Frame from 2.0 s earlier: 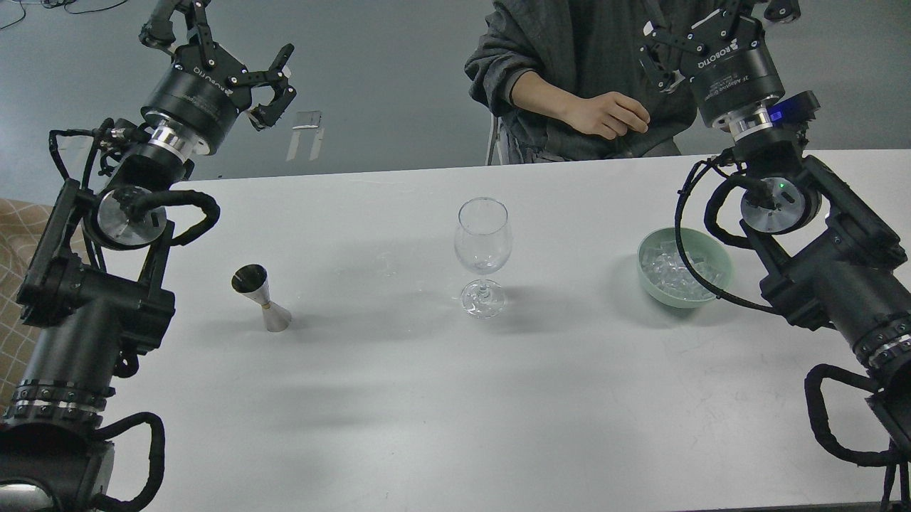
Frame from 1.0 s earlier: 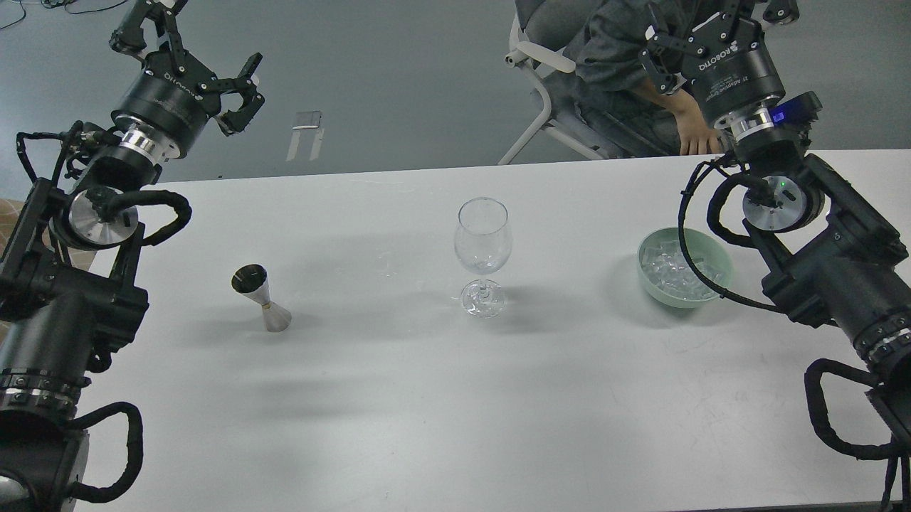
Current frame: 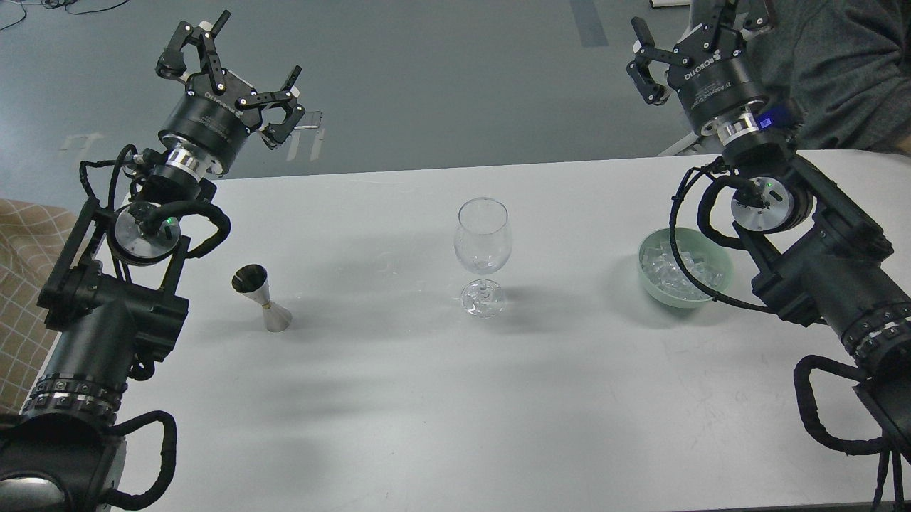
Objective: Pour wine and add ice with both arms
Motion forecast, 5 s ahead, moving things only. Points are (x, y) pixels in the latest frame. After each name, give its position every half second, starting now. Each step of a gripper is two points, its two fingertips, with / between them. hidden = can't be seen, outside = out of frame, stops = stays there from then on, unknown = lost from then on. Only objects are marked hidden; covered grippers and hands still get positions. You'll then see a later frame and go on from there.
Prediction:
robot's left gripper: (231, 18)/(295, 68) (243, 10)/(307, 63) (257, 23)/(315, 78) (261, 26)/(317, 82) (265, 23)/(321, 80) (263, 28)/(318, 87) (192, 84)/(259, 134) (176, 227)/(243, 260) (208, 296)/(271, 319) (208, 300)/(270, 322) (227, 293)/(283, 316)
robot's right gripper: outside/(634, 22) outside/(623, 18) outside/(630, 21) outside/(631, 21) outside/(634, 18) outside/(633, 17) outside/(633, 19) outside/(633, 27) outside/(634, 32) outside/(632, 37) outside/(624, 41)

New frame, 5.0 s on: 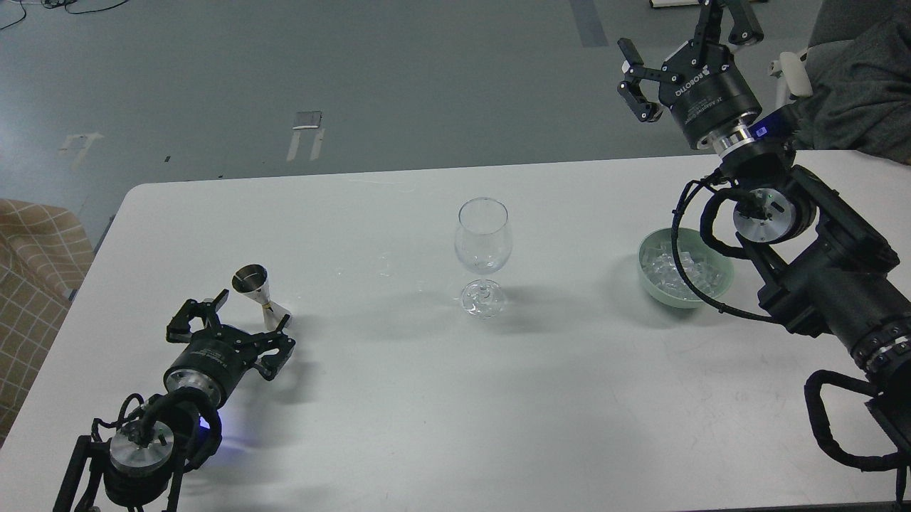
steel jigger: (262, 297) (262, 297) (262, 295) (262, 291) (259, 289) (260, 280) (261, 275) (270, 258) (312, 250) (338, 240) (349, 212)
robot's left gripper: (227, 293)/(283, 316) (240, 269)/(284, 287) (244, 271)/(273, 283) (257, 268)/(268, 273) (262, 270)/(262, 270) (262, 269)/(262, 269) (263, 264)/(263, 264) (276, 246)/(276, 246) (323, 241)/(323, 241) (354, 230)/(354, 230) (361, 200)/(361, 200)
robot's right gripper: outside/(624, 41) outside/(628, 45) outside/(628, 45) outside/(625, 48) outside/(626, 47) outside/(626, 47) outside/(623, 49) outside/(622, 49) outside/(622, 54) stops

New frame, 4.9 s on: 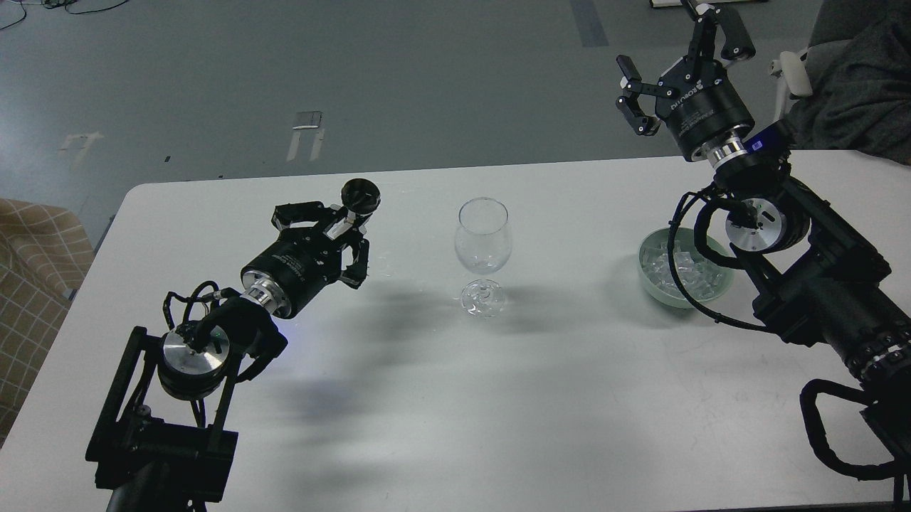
steel jigger: (346, 216) (363, 194) (379, 189) (395, 185) (408, 180) (423, 178) (433, 182) stops
robot's left gripper: (360, 205)/(360, 205) (376, 186)/(376, 186) (387, 174)/(387, 174) (408, 180)/(408, 180) (413, 167)/(413, 167) (429, 170)/(429, 170) (436, 173)/(436, 173) (439, 173)/(439, 173) (438, 171)/(438, 171) (435, 169)/(435, 169) (449, 173)/(449, 173)
robot's right gripper: (681, 1)/(623, 58) (680, 4)/(623, 60) (679, 9)/(622, 65) (678, 11)/(621, 66) (674, 12)/(618, 67) (673, 13)/(616, 68) stops

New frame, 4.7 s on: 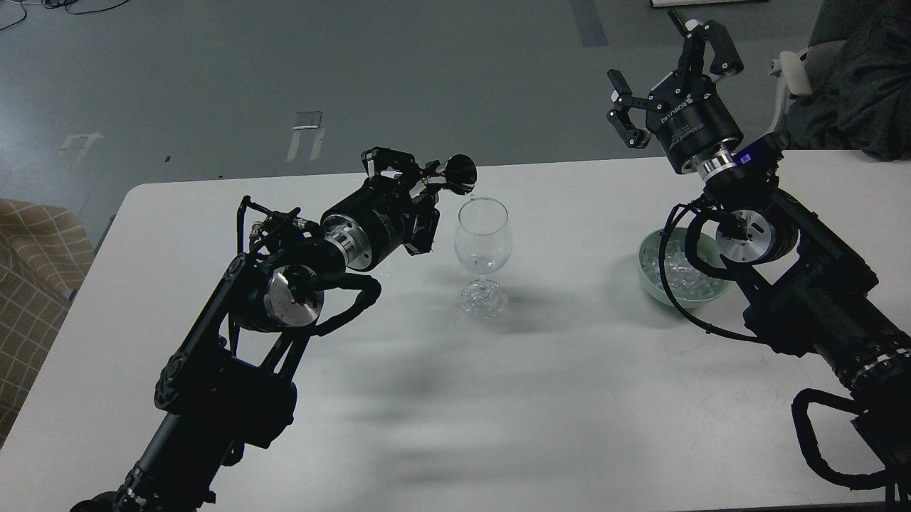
steel jigger: (437, 179) (440, 177) (444, 175) (450, 176) (454, 176) (445, 168) (421, 155) (397, 141) (318, 184) (263, 228) (259, 255)
robot's left gripper: (441, 170)/(441, 170) (449, 172)/(449, 172) (442, 164)/(442, 164) (447, 166)/(447, 166) (448, 163)/(448, 163) (442, 149)/(442, 149) (439, 147)/(439, 147) (406, 124)/(406, 124) (300, 209)/(300, 209) (252, 226)/(252, 226) (267, 251)/(267, 251)
robot's right gripper: (670, 18)/(614, 72) (670, 21)/(614, 76) (669, 22)/(613, 76) (669, 22)/(614, 76) (669, 22)/(613, 76) (668, 24)/(612, 78) (668, 26)/(613, 80) (665, 29)/(610, 83) (665, 28)/(610, 82) (663, 31)/(609, 84) (657, 37)/(605, 90)

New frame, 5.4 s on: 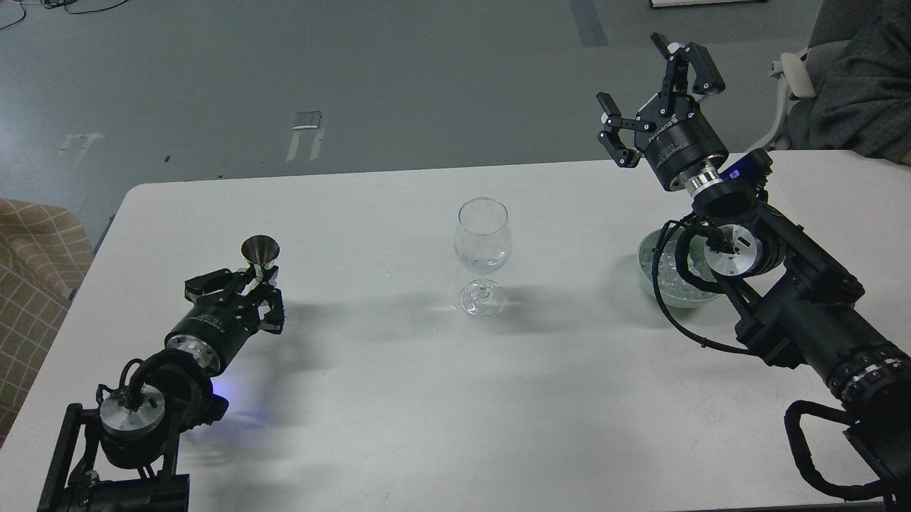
steel jigger: (260, 272) (264, 279) (268, 282) (269, 287) (263, 291) stops
robot's left gripper: (266, 266)/(266, 266) (269, 274)/(269, 274) (267, 276)/(278, 280) (260, 273)/(284, 283) (244, 272)/(296, 293) (239, 273)/(292, 294) (227, 294)/(281, 312) (140, 318)/(202, 338) outside/(76, 216) (58, 47)/(124, 109) (95, 22)/(156, 85)
robot's right gripper: (653, 41)/(603, 95) (648, 43)/(598, 96) (646, 44)/(596, 97) (646, 44)/(596, 97) (645, 44)/(596, 97) (640, 45)/(591, 98) (641, 45)/(591, 98) (652, 42)/(602, 95) (681, 32)/(647, 94) (695, 112)/(709, 146) (679, 234)/(726, 222)

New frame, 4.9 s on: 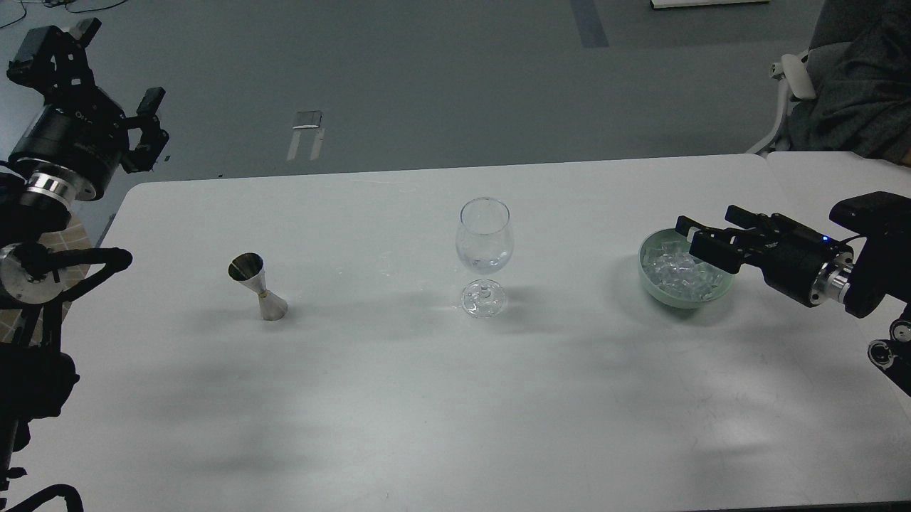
clear ice cube: (678, 262) (678, 262) (678, 262) (678, 262) (678, 262) (711, 187) (683, 42) (557, 118) (502, 156) (493, 184) (477, 197)
robot's left gripper: (94, 22)/(155, 85) (108, 26)/(167, 88) (109, 26)/(168, 88) (109, 26)/(169, 88) (109, 27)/(168, 89) (110, 29)/(169, 90) (110, 29)/(169, 90) (123, 33)/(180, 94) stops
robot's right gripper: (677, 229)/(723, 218) (691, 257)/(724, 244) (676, 266)/(705, 255) (668, 269)/(692, 261) (677, 265)/(681, 264) (698, 212)/(698, 212) (687, 51)/(687, 51) (523, 140)/(523, 140) (494, 173)/(494, 173) (495, 192)/(495, 192) (478, 208)/(480, 204)

